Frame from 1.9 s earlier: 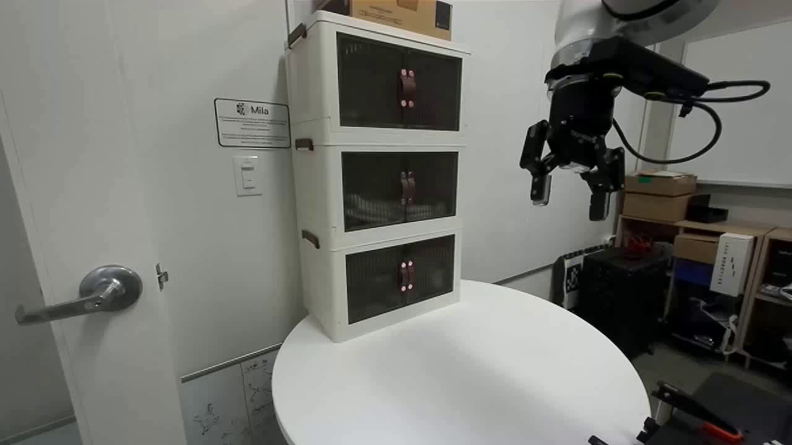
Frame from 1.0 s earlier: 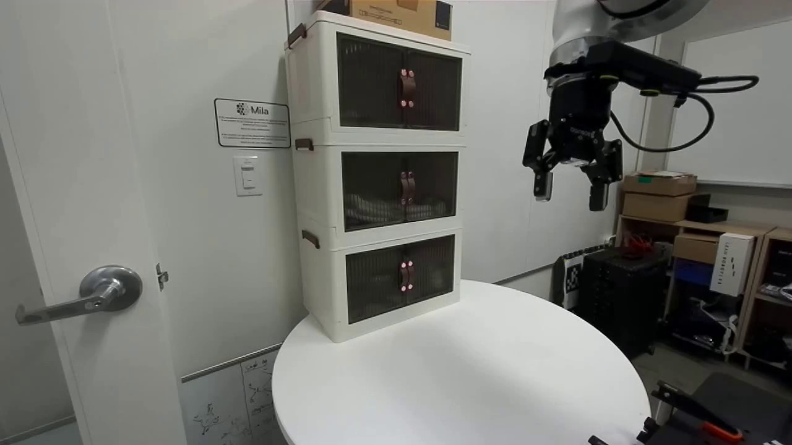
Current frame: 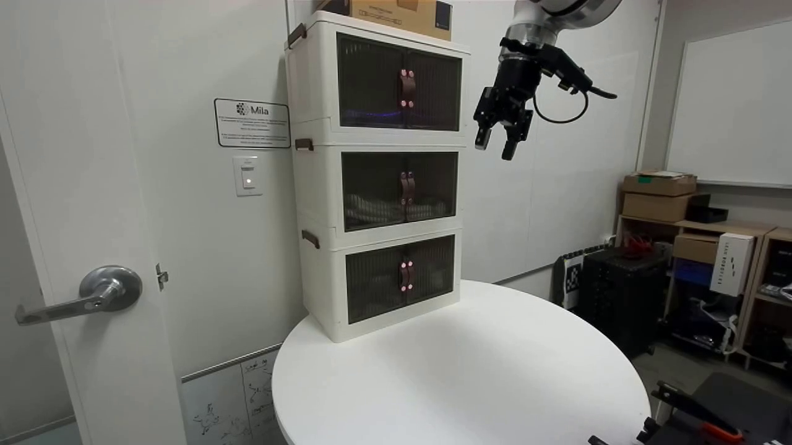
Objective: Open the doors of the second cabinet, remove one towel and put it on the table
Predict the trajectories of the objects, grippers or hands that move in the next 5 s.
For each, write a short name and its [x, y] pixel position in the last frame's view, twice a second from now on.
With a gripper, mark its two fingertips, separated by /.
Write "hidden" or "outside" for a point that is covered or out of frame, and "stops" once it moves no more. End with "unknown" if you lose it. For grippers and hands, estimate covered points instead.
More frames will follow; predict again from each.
gripper: [506, 160]/[481, 152] [483, 162]/[473, 152] [486, 159]/[491, 145] [487, 161]/[495, 147] [488, 160]/[497, 147] [469, 150]/[479, 139] [453, 159]/[463, 149] [443, 166]/[450, 157] [433, 175]/[437, 164] [429, 188]/[431, 178] [429, 187]/[432, 177]

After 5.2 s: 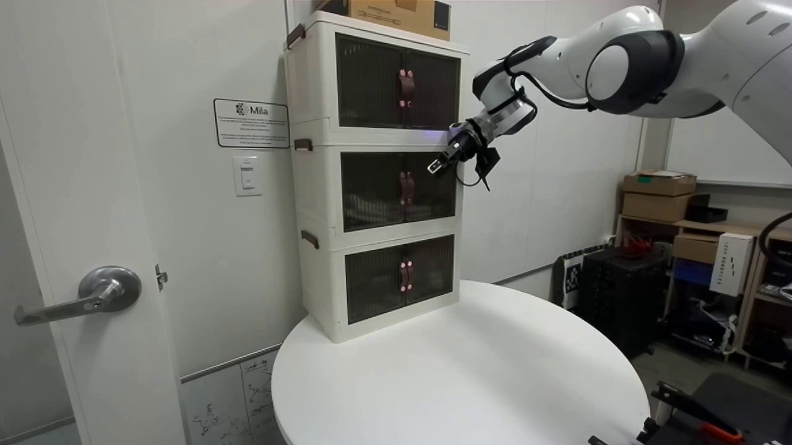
gripper: [427, 185]/[430, 175] [425, 184]/[427, 172] [426, 195]/[424, 186] [421, 197]/[416, 189] [412, 197]/[408, 190] [411, 197]/[410, 196] [411, 194]/[411, 194] [412, 194]/[412, 194] [419, 196]/[419, 196] [420, 192]/[419, 190] [423, 178]/[417, 170]

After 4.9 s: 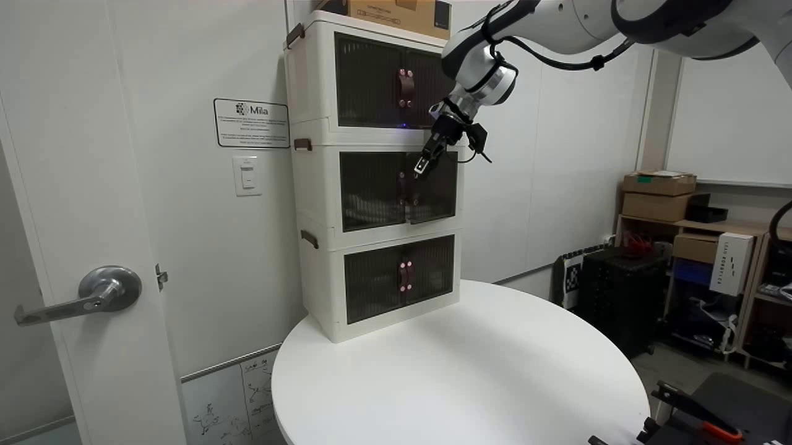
gripper: [423, 181]/[419, 175] [425, 159]/[410, 148] [435, 155]/[414, 144] [437, 166]/[413, 158] [435, 165]/[410, 159] [434, 159]/[407, 154] [427, 157]/[399, 151] [435, 158]/[407, 154] [442, 158]/[414, 155] [446, 158]/[417, 156] [457, 158]/[428, 156]

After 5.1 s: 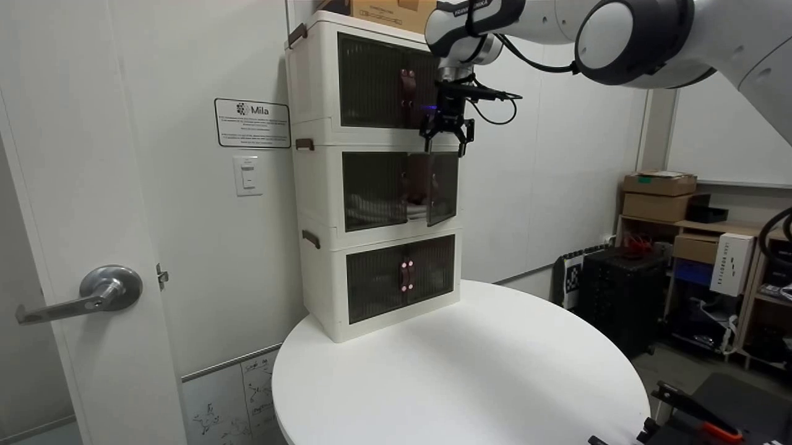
translucent ribbed cabinet door with brown handle: [443, 188] [450, 189] [450, 189] [450, 189] [450, 189] [450, 189] [450, 189] [451, 189] [463, 189] stops
gripper: [460, 158]/[431, 156] [484, 153]/[456, 151] [508, 149]/[483, 145] [493, 135]/[468, 128] [484, 151]/[454, 149] [478, 146]/[447, 144] [473, 158]/[442, 154] [476, 163]/[446, 160] [494, 164]/[464, 163] [518, 147]/[493, 146] [532, 149]/[517, 143]

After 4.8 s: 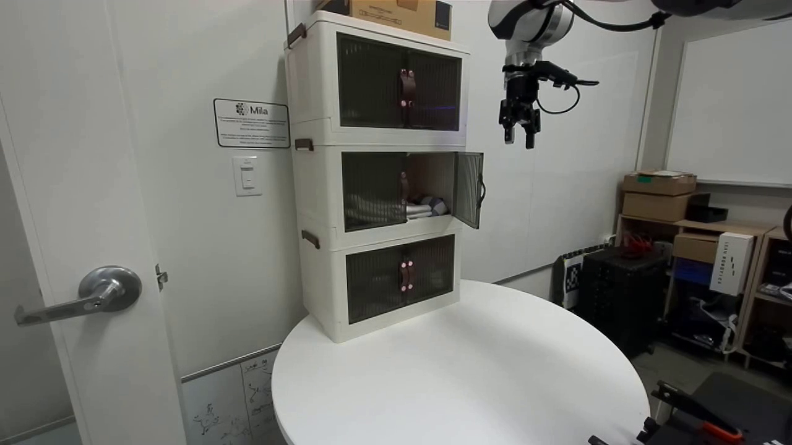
translucent ribbed cabinet door with brown handle: [468, 189] [468, 189] [468, 189] [469, 189] [476, 188] [484, 187] stops
gripper: [531, 148]/[511, 145] [520, 140]/[509, 131] [498, 150]/[483, 143] [490, 166]/[467, 164] [513, 161]/[488, 164] [538, 159]/[515, 165] [529, 127]/[510, 131] [517, 79]/[498, 78] [470, 126]/[449, 126] [434, 159]/[409, 162] [437, 159]/[409, 168]

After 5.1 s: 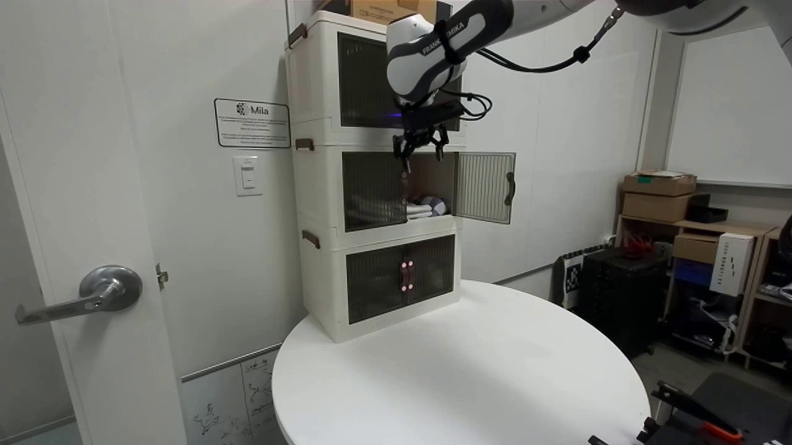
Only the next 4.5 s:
gripper: [439, 160]/[411, 170] [435, 172]/[408, 189] [422, 174]/[398, 194] [423, 170]/[399, 189] [426, 171]/[401, 188] [433, 172]/[409, 188] [429, 179]/[407, 191] [417, 191]/[409, 194] [419, 199]/[419, 199] [418, 189]/[408, 194]

